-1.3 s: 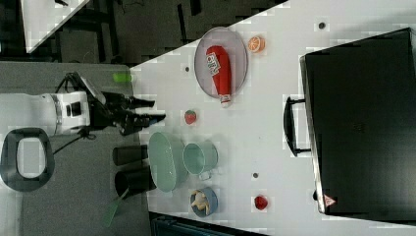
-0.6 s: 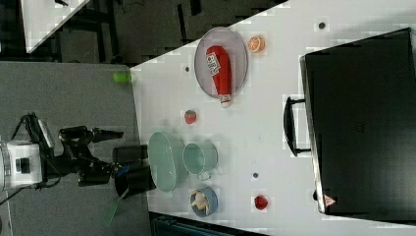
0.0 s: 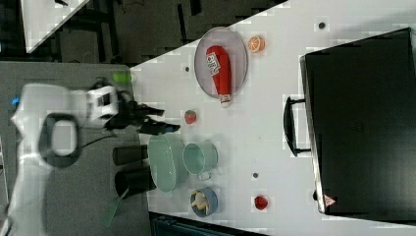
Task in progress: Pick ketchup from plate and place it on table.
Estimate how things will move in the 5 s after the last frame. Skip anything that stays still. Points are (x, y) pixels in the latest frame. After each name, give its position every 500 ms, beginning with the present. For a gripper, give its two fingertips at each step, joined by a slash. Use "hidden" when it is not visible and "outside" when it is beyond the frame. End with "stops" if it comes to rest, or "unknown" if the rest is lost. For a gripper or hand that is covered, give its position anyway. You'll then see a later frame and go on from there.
red ketchup bottle: (220, 73) (220, 73) (220, 73) (220, 73) (220, 72) (219, 72) (193, 75) (167, 79) (184, 103) (218, 130) (235, 138)
black robot gripper: (164, 112)/(179, 128) (197, 101)/(208, 108) (218, 90)/(225, 92) (223, 79)/(230, 79) (226, 75)/(233, 73) (227, 74)/(232, 72) (204, 79)/(209, 78) (180, 85)/(185, 83) (196, 109)/(201, 108) (227, 137)/(232, 137) (239, 145)/(246, 147)

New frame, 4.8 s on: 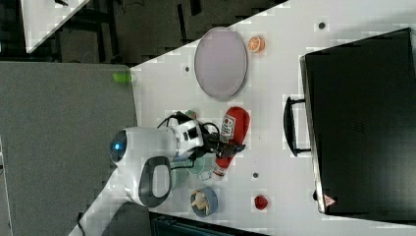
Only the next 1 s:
red ketchup bottle: (232, 138) (241, 138) (248, 137)

